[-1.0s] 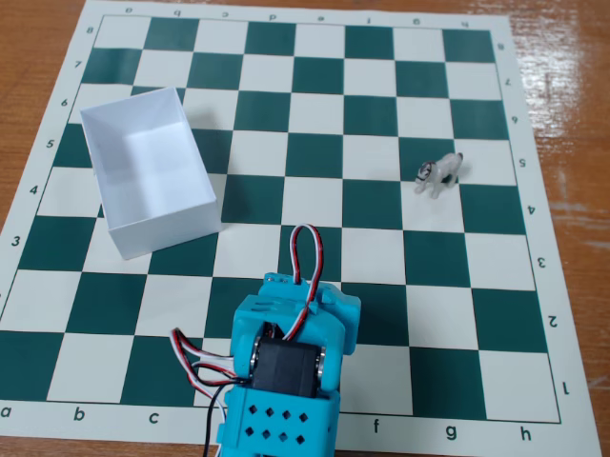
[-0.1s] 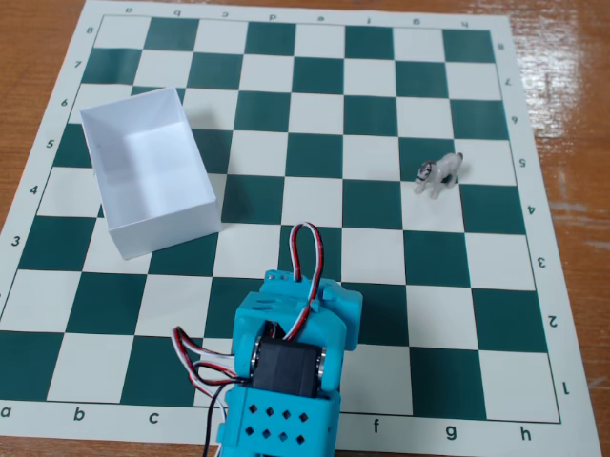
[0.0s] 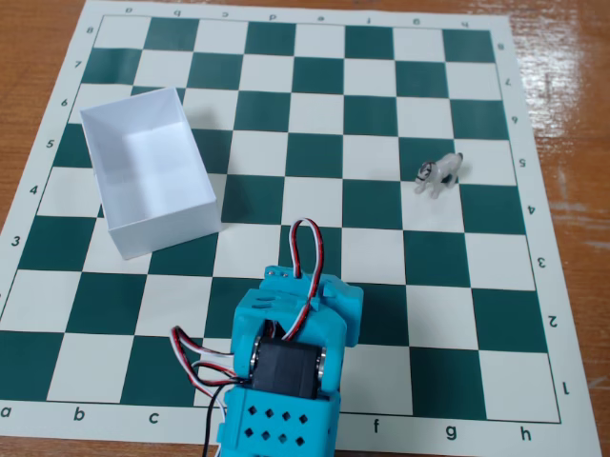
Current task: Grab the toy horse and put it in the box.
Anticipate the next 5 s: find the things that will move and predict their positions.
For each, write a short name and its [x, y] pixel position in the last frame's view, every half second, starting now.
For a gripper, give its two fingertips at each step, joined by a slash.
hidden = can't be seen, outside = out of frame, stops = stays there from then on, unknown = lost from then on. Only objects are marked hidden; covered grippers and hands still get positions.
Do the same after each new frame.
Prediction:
gripper: outside [292, 408]/[293, 405] [323, 314]/[324, 311] [363, 278]/[367, 271] [385, 265]/[404, 234] [415, 246]/[438, 214] [420, 239]/[442, 209] [416, 237]/[437, 207] [422, 236]/[441, 209] [423, 232]/[429, 223] [366, 176]/[370, 166]

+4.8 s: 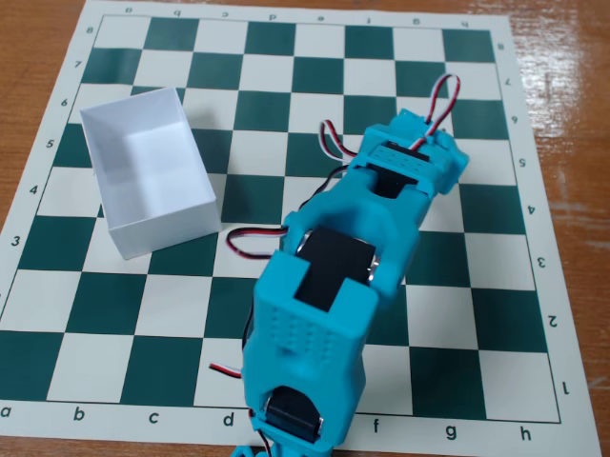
gray and white toy horse: hidden hidden [174, 105] hidden hidden hidden hidden [167, 137] stops
gripper: [400, 208]/[405, 198] [296, 141]/[298, 129] [189, 204]/[187, 192] [175, 226]/[171, 214] [185, 261]/[182, 251] [194, 229]/[188, 199] [231, 196]/[231, 196] [295, 262]/[295, 262] [291, 407]/[291, 407] outside outside

